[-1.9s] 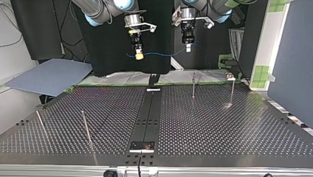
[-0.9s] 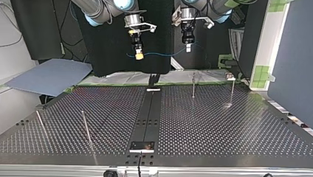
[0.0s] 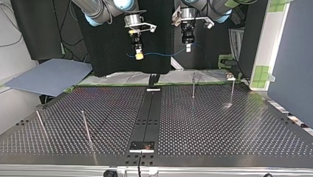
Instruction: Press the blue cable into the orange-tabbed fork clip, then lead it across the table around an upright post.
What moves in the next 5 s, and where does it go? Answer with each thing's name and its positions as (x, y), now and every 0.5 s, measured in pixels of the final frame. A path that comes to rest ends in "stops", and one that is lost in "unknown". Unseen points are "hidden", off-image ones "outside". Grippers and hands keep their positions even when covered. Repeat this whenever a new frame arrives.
blue cable: (177, 53) (177, 53) (177, 53) (177, 53) (177, 53) (177, 53) (177, 47) (179, 51) (181, 54) (181, 56) (184, 60)
robot's left gripper: (188, 51) (188, 51) (188, 51) (188, 51) (188, 51) (188, 51) (188, 47) (188, 47) (188, 47) (189, 48) (195, 51)
robot's right gripper: (140, 56) (140, 56) (140, 56) (140, 56) (140, 56) (140, 56) (140, 57) (148, 57) (152, 55) (150, 61) (153, 68)

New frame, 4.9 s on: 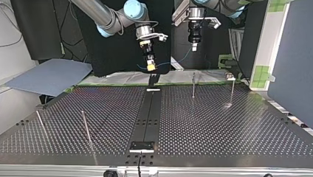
blue cable: (183, 59) (187, 63) (190, 68) (191, 67) (191, 68) (190, 71) (188, 74) stops
robot's left gripper: (194, 50) (199, 57) (205, 67) (214, 64) (207, 63) (203, 69) (203, 73) (204, 77) (204, 77) (203, 78) (206, 87)
robot's right gripper: (152, 68) (159, 70) (159, 69) (158, 72) (157, 75) (155, 75) (154, 76) (154, 77) (152, 76) (151, 78) (149, 82)

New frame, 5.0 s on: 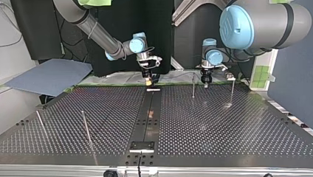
blue cable: (188, 74) (187, 76) (187, 78) (186, 79) stops
robot's left gripper: (206, 87) (209, 88) (208, 89) (209, 86) (206, 75) (203, 74) (203, 71) (203, 74) (200, 70) (198, 68) (198, 68)
robot's right gripper: (149, 82) (143, 88) stops

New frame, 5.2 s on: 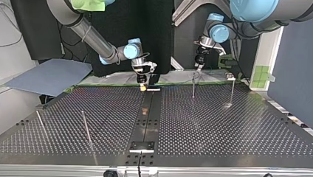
robot's left gripper: (198, 68) (197, 68) (189, 73) (180, 76) (181, 79) (182, 80) (182, 84) stops

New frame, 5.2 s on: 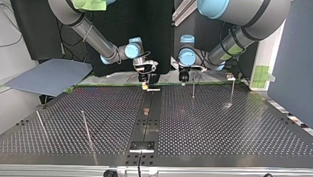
blue cable: (186, 81) (186, 82) (185, 82) (184, 82) (184, 82) (184, 81) (183, 81) (181, 82) (179, 83) (174, 89) (172, 102)
robot's left gripper: (184, 85) (186, 85) (183, 85) (181, 86) (180, 86) (181, 86) (182, 86) (175, 89) (171, 90) (170, 99) (173, 113)
robot's right gripper: (146, 86) (146, 86) (146, 86) (146, 86) (147, 86) (147, 86) (147, 86) (144, 92) (143, 100) (137, 110) (131, 117)

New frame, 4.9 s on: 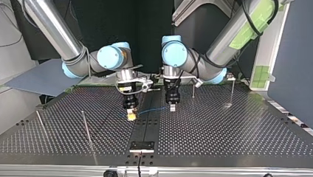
blue cable: (173, 100) (168, 110) (164, 118) (158, 123) (151, 123) (144, 124) (138, 121) (134, 120) (131, 117) (130, 113) (128, 109)
robot's left gripper: (173, 111) (170, 121) (166, 129) (160, 137) (148, 138) (134, 140) (121, 138) (116, 134) (108, 132) (103, 124) (105, 118)
robot's right gripper: (133, 116) (123, 124) (113, 128) (97, 133) (85, 136) (69, 137) (61, 137) (49, 136) (35, 136) (35, 133) (40, 128)

